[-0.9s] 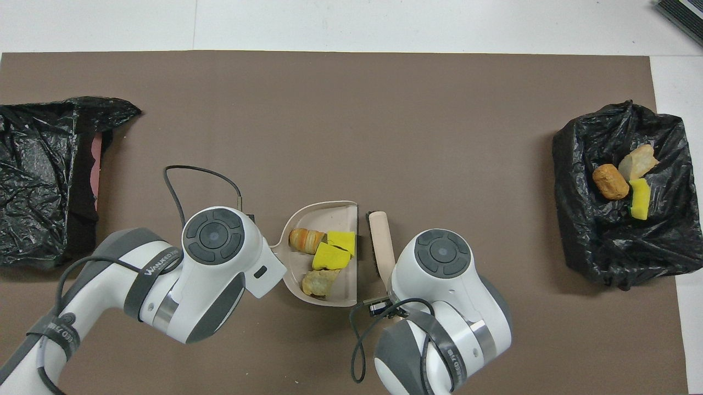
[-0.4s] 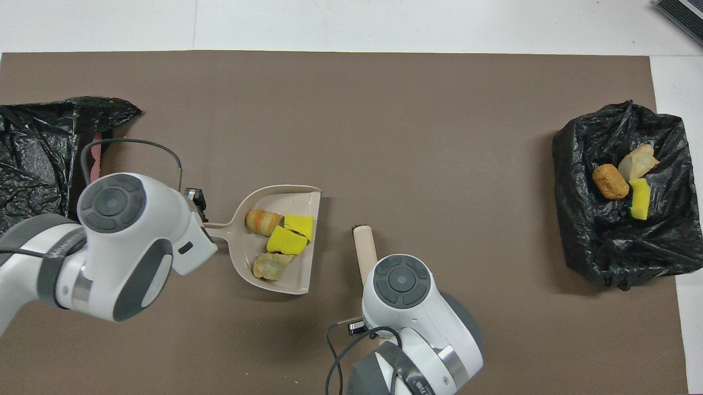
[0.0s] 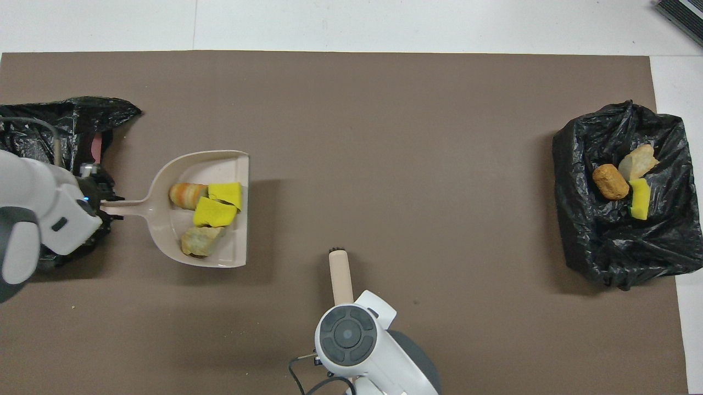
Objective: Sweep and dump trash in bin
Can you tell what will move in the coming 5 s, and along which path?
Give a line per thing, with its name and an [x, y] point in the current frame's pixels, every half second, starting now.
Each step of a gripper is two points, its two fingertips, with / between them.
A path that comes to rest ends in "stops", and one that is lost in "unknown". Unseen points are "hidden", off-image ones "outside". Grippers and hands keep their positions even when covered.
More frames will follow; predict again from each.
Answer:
beige dustpan: [196, 208] [80, 187] [12, 189] [4, 185] hidden hidden [26, 174] [114, 165] [227, 154] [304, 146] [326, 153]
beige hand brush: [347, 309] [328, 331] stops
striped bread roll: [188, 195] [73, 177] hidden hidden [3, 167] hidden hidden hidden hidden [3, 167] [3, 167]
yellow sponge piece: [225, 194] [111, 171] [9, 177] [2, 167] [21, 164] hidden hidden hidden hidden [29, 163] [29, 163]
yellow sponge piece: [214, 213] [102, 193] [3, 197] hidden [22, 188] hidden hidden hidden hidden [22, 188] [22, 188]
pale greenish food scrap: [202, 240] [93, 223] hidden hidden [11, 224] hidden hidden hidden hidden [2, 222] [2, 222]
robot's left gripper: [113, 215]/[114, 199] outside outside outside outside outside outside [39, 210]/[28, 195] [189, 215]/[174, 206] [309, 201]/[295, 200] [330, 209]/[316, 209]
robot's right gripper: [358, 351]/[346, 353] [336, 374]/[325, 375] [342, 368]/[314, 370] [373, 315]/[326, 316] [448, 247]/[395, 255] [498, 224]/[444, 236] [594, 190]/[538, 203] [681, 187]/[620, 193] outside/[640, 201] [686, 208]/[625, 206] [681, 208]/[620, 207]

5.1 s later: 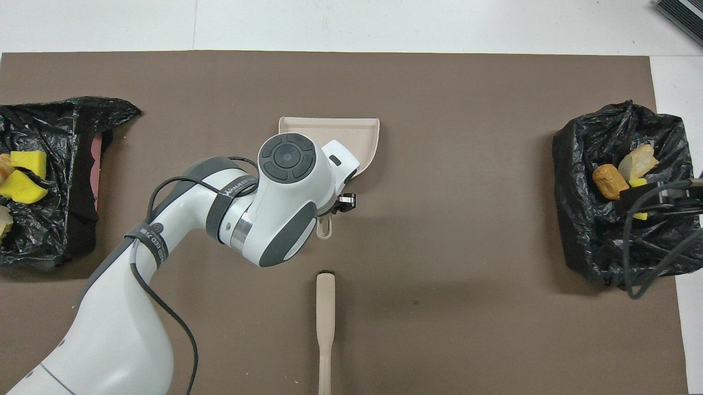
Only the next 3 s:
robot's left gripper: [332, 207]/[319, 207] [342, 199]/[318, 200] [298, 190]/[252, 190] [167, 195]/[111, 189] [54, 208]/outside [36, 191]/outside [33, 198]/outside
robot's right gripper: [681, 208]/[620, 207] [681, 208]/[620, 207] [681, 208]/[620, 207] [682, 208]/[621, 207] [696, 215]/[635, 211] outside/[648, 212] outside/[653, 208]

